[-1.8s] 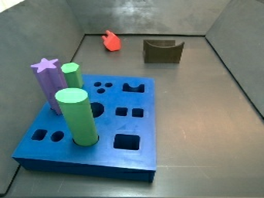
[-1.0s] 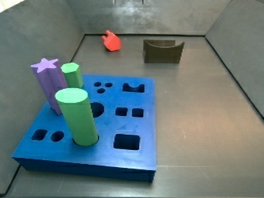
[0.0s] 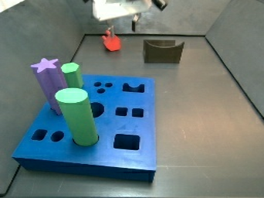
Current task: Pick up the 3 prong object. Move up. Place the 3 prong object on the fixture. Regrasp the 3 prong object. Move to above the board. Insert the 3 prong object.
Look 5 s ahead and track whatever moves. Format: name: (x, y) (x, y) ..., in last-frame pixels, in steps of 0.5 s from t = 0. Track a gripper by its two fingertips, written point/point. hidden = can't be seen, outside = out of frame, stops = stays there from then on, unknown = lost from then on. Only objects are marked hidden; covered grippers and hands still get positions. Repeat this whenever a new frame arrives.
red three-prong object: (112, 41) (112, 41) (113, 41) (114, 41) (114, 38) (114, 32) (114, 20) (114, 8) (115, 0) (122, 0) (134, 0)
gripper: (133, 33)/(115, 38) (126, 40)/(108, 45) (118, 47)/(110, 50) (119, 47)/(111, 50) (119, 45)/(111, 47) (119, 39)/(111, 42) (119, 28)/(110, 30) (119, 15)/(110, 17) outside/(108, 1) (127, 1)/(115, 3) (141, 5)/(128, 6)

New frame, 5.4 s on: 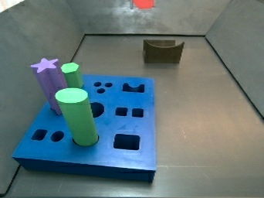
red three-prong object: (144, 1) (155, 0) (163, 0) (167, 2) (166, 8) (165, 24) (165, 37) (164, 40) stops
gripper: (151, 7)/(138, 9) (161, 5)/(148, 7) (170, 5)/(157, 6) (175, 5)/(162, 6) (174, 9)/(161, 9) (171, 31)/(160, 31) (171, 44)/(160, 43) (178, 44)/(153, 43) (182, 27)/(156, 26) (186, 9)/(158, 8) (190, 2)/outside

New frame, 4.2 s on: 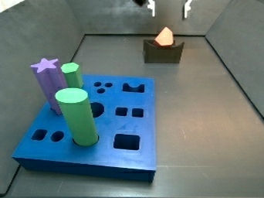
gripper: (184, 17)/(157, 17) (190, 2)/outside (190, 2)/outside (188, 2)/outside (187, 1)/outside outside outside (181, 2)/outside (176, 23)/(151, 23) (174, 39)/(150, 40) (175, 44)/(151, 44)

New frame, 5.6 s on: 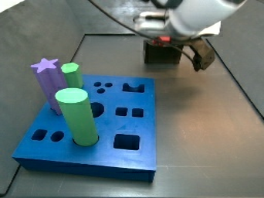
red three-prong object: (163, 34) (163, 17) hidden hidden hidden hidden hidden (138, 0) (133, 0) (133, 1) (119, 9)
gripper: (168, 39)/(157, 39) (167, 22)/(155, 20) outside outside outside outside outside outside outside outside (127, 4)/outside

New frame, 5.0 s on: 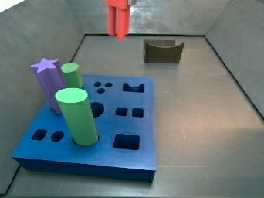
red three-prong object: (119, 9) (113, 19) (114, 26) (113, 33) (111, 39) (102, 50) (102, 58) (102, 63) (101, 64) stops
gripper: (127, 4)/outside (118, 18)/(105, 11) (119, 30)/(108, 23) (119, 34)/(109, 27) (113, 42)/(105, 35) (105, 56)/(97, 48) (102, 62)/(95, 54) (103, 67)/(96, 58) (107, 66)/(99, 58) (102, 67)/(95, 58) (101, 69)/(94, 60)

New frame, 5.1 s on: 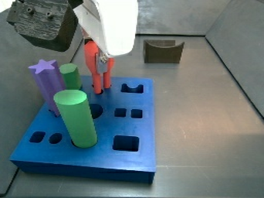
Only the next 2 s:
red three-prong object: (100, 65) (99, 66) (100, 67) (100, 72) (100, 75)
green oval peg: (76, 118) (75, 120) (75, 120) (74, 116) (73, 114)
gripper: (101, 69)/(94, 60) (100, 70)/(93, 61) (102, 70)/(94, 61) (102, 81)/(94, 72) (103, 80)/(95, 72)

